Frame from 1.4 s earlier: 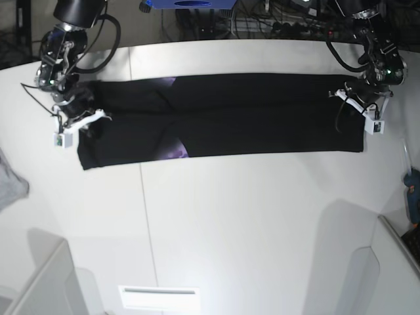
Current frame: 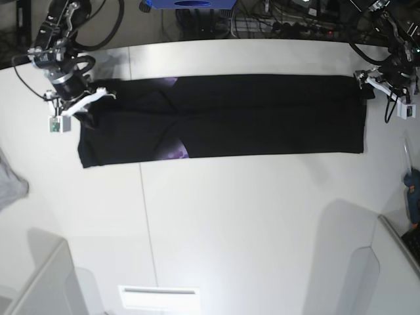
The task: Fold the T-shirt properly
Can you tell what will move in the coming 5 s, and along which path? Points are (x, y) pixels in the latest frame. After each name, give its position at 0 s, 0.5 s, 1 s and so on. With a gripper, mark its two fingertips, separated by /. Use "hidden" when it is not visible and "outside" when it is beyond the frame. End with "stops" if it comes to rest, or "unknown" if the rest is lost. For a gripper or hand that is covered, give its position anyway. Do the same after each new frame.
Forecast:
black T-shirt with orange and purple print: (220, 118) (220, 118) (220, 118) (225, 116) (228, 114) (221, 115) (203, 116) (195, 117) (193, 117) stops
robot's left gripper: (387, 102)/(357, 104) (365, 109)/(339, 110) (356, 111)/(349, 112) (358, 110)/(356, 110) (363, 113)/(361, 113) (328, 118)/(326, 117) (274, 116)/(271, 115) (242, 119)/(239, 118) (226, 120)/(223, 118) stops

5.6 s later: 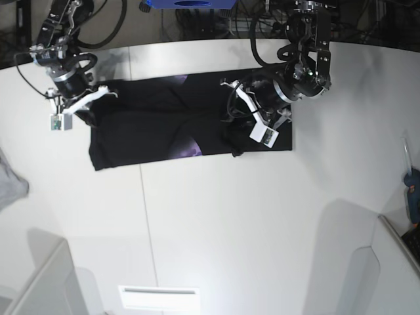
black T-shirt with orange and purple print: (192, 117) (192, 117) (192, 117) (192, 117) (192, 117) (191, 117) (191, 118) (189, 118) (182, 117) (178, 115) (178, 112)
robot's left gripper: (231, 123)/(220, 118) (205, 119)/(185, 105) (260, 121)/(260, 121) (342, 107)/(342, 107) (324, 91)/(324, 91) (303, 103)/(303, 103) (284, 118)/(284, 118) (282, 123)/(282, 123) (263, 131)/(263, 131) (253, 130)/(253, 130) (232, 124)/(232, 124)
robot's right gripper: (93, 129)/(93, 129) (93, 129)/(93, 129) (97, 129)/(93, 129) (101, 150)/(84, 145) (94, 141)/(80, 134) (110, 140)/(95, 134) (118, 135)/(103, 130) (120, 134)/(110, 132) (112, 134)/(109, 134) (110, 137)/(107, 137) (124, 137)/(120, 137)

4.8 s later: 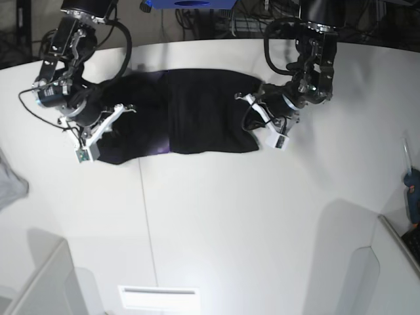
black T-shirt with orange and purple print: (177, 114) (179, 110) (182, 107) (184, 106) (191, 105) (198, 105) (200, 105) (201, 104) stops
robot's left gripper: (241, 127)/(241, 127) (231, 123)/(231, 123) (232, 118)/(232, 118) (232, 117)/(232, 117) (230, 117)/(230, 117) (232, 117)/(232, 117) (252, 117)/(252, 117) (284, 98)/(284, 98) (287, 93)/(287, 93) (291, 94)/(291, 94) (327, 92)/(327, 92)
robot's right gripper: (117, 139)/(113, 139) (134, 135)/(131, 135) (145, 126)/(141, 126) (151, 124)/(148, 124) (175, 126)/(173, 126) (191, 124)/(188, 124) (187, 122)/(184, 122) (198, 121)/(195, 121) (205, 122)/(202, 122) (208, 123)/(198, 122) (220, 119)/(206, 120)

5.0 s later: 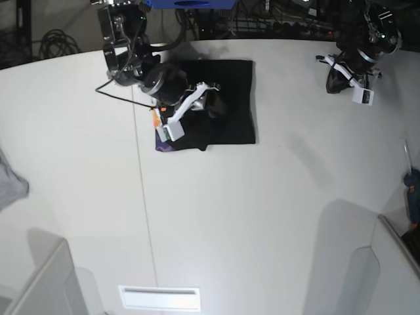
black T-shirt with orange and purple print: (204, 104) (204, 104) (205, 104) (205, 104) (206, 103) (207, 103) (207, 103) (207, 103) (205, 102) (207, 103) (222, 109)
robot's left gripper: (327, 92)/(327, 92) (329, 91)/(329, 91) (329, 91)/(328, 91) (328, 91)/(327, 91) (311, 91)/(310, 91) (307, 102)/(303, 101) (280, 128)/(255, 115) (254, 119)/(233, 109) (240, 112)/(232, 109) (235, 113)/(231, 111) (240, 139)/(238, 134)
robot's right gripper: (220, 119)/(206, 120) (228, 118)/(214, 120) (251, 118)/(236, 122) (226, 129)/(226, 129) (234, 107)/(233, 107) (251, 100)/(251, 100) (225, 121)/(225, 121) (203, 131)/(203, 131) (171, 142)/(171, 142) (129, 140)/(129, 140) (104, 121)/(104, 121)

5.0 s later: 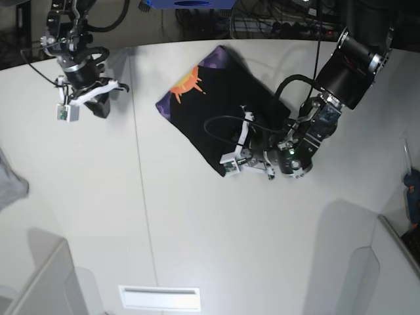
black T-shirt with orange and purple print: (223, 110) (220, 125) (211, 131) (196, 133) (192, 132) (190, 130) stops
robot's left gripper: (240, 140)/(238, 135) (224, 155)/(224, 149) (209, 158)/(209, 153) (190, 158)/(191, 153) (179, 151)/(180, 146) (177, 167)/(181, 149) (173, 197)/(179, 170) (181, 235)/(178, 224) (249, 119)/(249, 119) (287, 65)/(287, 65) (280, 7)/(280, 7)
robot's right gripper: (102, 120)/(102, 120) (103, 105)/(103, 105) (108, 96)/(108, 96) (110, 92)/(110, 92) (118, 93)/(118, 93) (118, 94)/(117, 94) (118, 94)/(118, 94) (108, 96)/(108, 96) (82, 87)/(82, 87) (97, 36)/(96, 36) outside

